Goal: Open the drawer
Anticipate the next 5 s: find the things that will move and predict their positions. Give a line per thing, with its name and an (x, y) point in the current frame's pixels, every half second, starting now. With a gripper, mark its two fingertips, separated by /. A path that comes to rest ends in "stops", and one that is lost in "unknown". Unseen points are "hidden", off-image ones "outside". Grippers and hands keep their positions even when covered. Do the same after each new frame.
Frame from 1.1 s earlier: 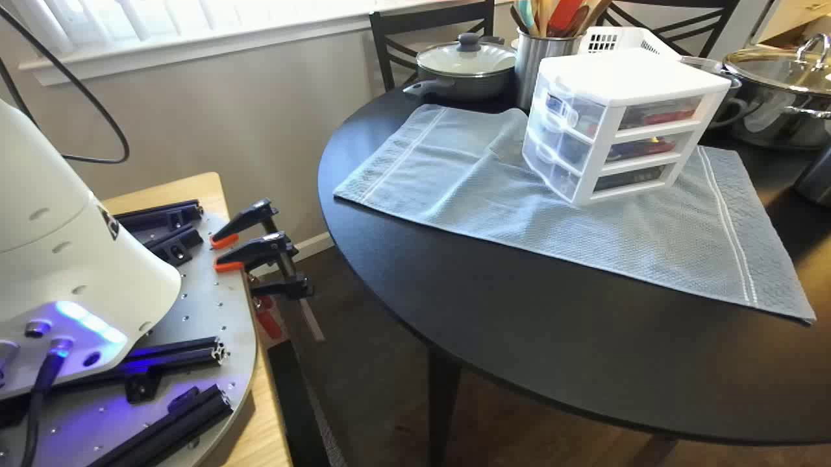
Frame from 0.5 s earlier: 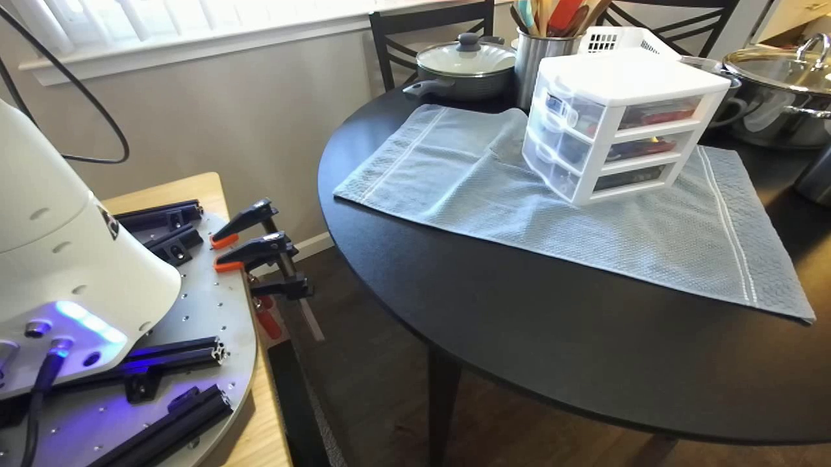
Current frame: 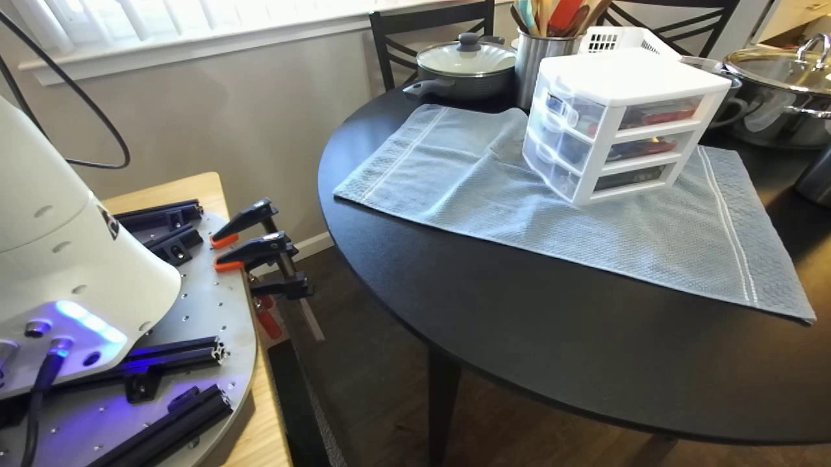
gripper: outside outside outside/(431, 8) outside/(427, 6) outside/(430, 8) outside/(439, 40) (492, 3)/(478, 66) (514, 37)/(498, 97) (551, 61)/(531, 123) (550, 41)/(534, 104) (561, 53)/(549, 100)

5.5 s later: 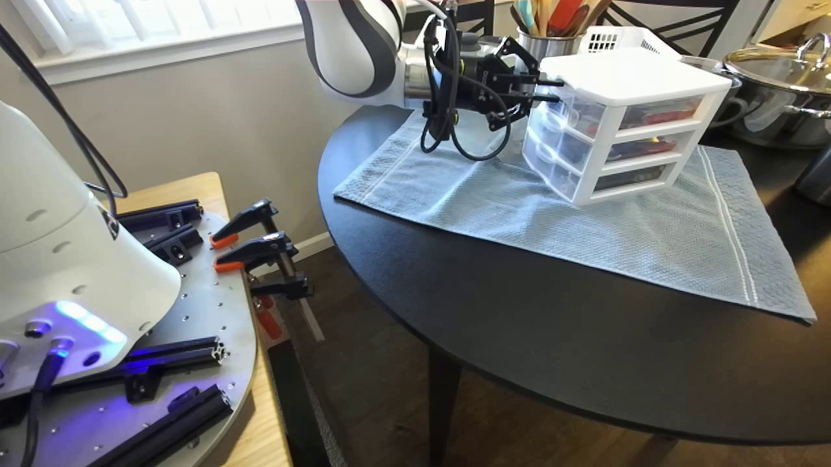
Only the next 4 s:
clear plastic drawer with red contents: (614, 99) (613, 98) (603, 96) (590, 94) (567, 93) (545, 92) (521, 92) stops
white plastic drawer unit: (621, 125) (619, 124) (610, 121) (602, 119) stops
light blue towel: (584, 200) (583, 200) (575, 199) (564, 198) stops
gripper: (562, 84)/(558, 98) (561, 84)/(558, 92) (535, 79)/(533, 86) (519, 76)/(516, 83) (497, 74)/(494, 81) (473, 75)/(469, 81) (445, 79)/(441, 85) (419, 102)/(415, 106) (412, 106)/(390, 123)

